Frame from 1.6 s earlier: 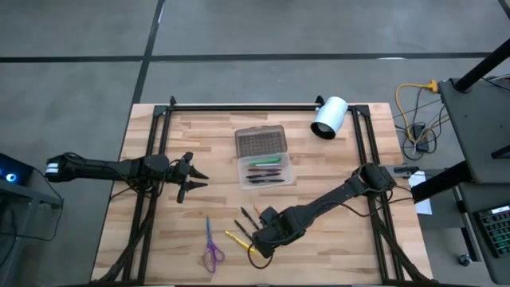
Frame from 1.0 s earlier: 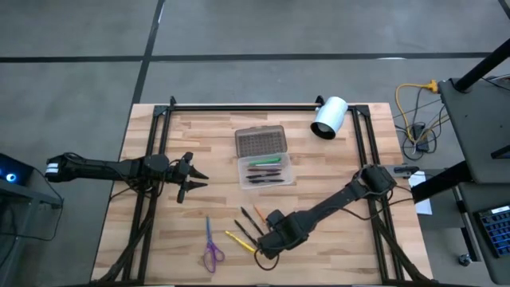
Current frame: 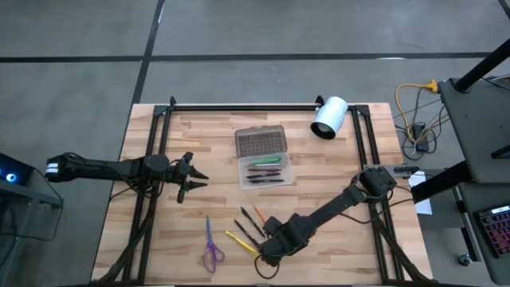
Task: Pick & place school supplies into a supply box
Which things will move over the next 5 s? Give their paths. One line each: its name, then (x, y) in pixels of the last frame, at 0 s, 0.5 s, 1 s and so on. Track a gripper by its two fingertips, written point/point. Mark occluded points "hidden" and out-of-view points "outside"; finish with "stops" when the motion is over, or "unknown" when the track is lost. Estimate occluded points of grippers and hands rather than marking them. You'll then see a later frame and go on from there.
orange pencil: (264, 222) (265, 222) (265, 223) (262, 225) (266, 221) (269, 218) (264, 216) (257, 212) (255, 205) (257, 192) (262, 178)
robot's right gripper: (279, 241)/(280, 240) (279, 245)/(280, 243) (280, 247)/(282, 246) (283, 246)/(283, 246) (284, 240)/(284, 240) (286, 233)/(286, 233) (282, 228)/(282, 228) (277, 224)/(277, 224) (272, 211)/(272, 211) (276, 192)/(276, 192) (283, 176)/(283, 176)

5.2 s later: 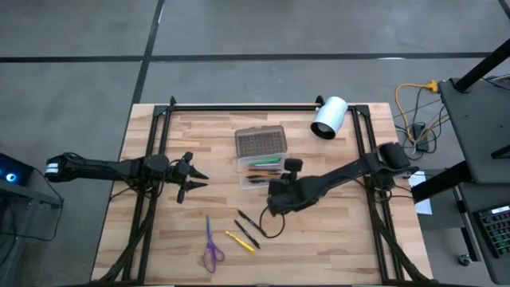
robot's right gripper: (281, 176)/(281, 176) (280, 176)/(280, 176) (282, 177)/(282, 177) (283, 176)/(283, 176) (283, 178)/(283, 178) (283, 180)/(284, 177) (277, 179)/(278, 175) (259, 208)/(258, 205) (273, 203)/(271, 199) (289, 197)/(288, 194) (303, 194)/(301, 189)

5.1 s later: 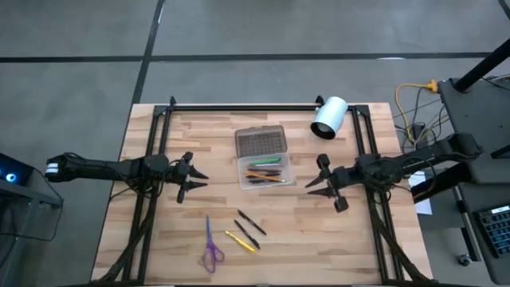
robot's left gripper: (208, 179)/(207, 184) (208, 179)/(207, 184) (208, 179)/(207, 184) (208, 179)/(207, 184) (208, 179)/(207, 184) (208, 178)/(208, 183) (209, 175)/(209, 180) (211, 176)/(210, 181) (215, 179)/(214, 184) (224, 179)/(223, 184) (230, 178)/(228, 183)
robot's right gripper: (306, 192)/(304, 188) (321, 187)/(320, 184) (330, 185)/(328, 181) (331, 187)/(329, 183) (328, 190)/(326, 186) (327, 190)/(326, 187) (325, 179)/(324, 176) stops

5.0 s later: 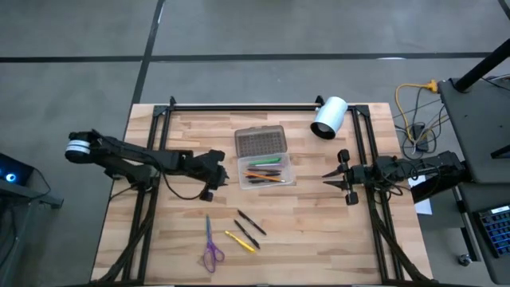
robot's left gripper: (230, 178)/(228, 183) (231, 178)/(229, 183) (230, 188)/(228, 193) (229, 192)/(227, 196) (237, 197)/(235, 202) (242, 207)/(240, 211) (241, 209)/(239, 213) (250, 213)/(248, 218) (253, 213)/(250, 217) (251, 214)/(248, 218) (251, 216)/(248, 220)

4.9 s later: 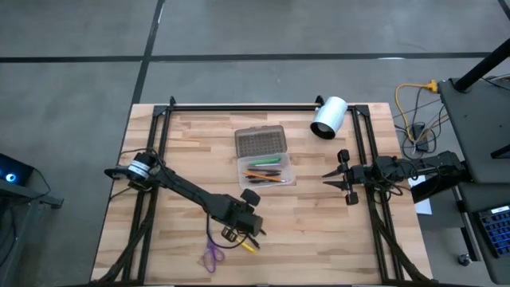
black pen: (252, 222) (252, 222) (252, 222) (252, 223) (252, 224) (255, 222) (259, 216) stops
robot's left gripper: (251, 215)/(248, 219) (250, 215)/(247, 219) (249, 213)/(247, 218) (249, 215)/(247, 219) (249, 219)/(247, 221) (248, 221)/(248, 222) (255, 215)/(254, 215) (258, 210)/(258, 210) (260, 215)/(260, 215) (259, 213)/(256, 218) (259, 208)/(257, 213)

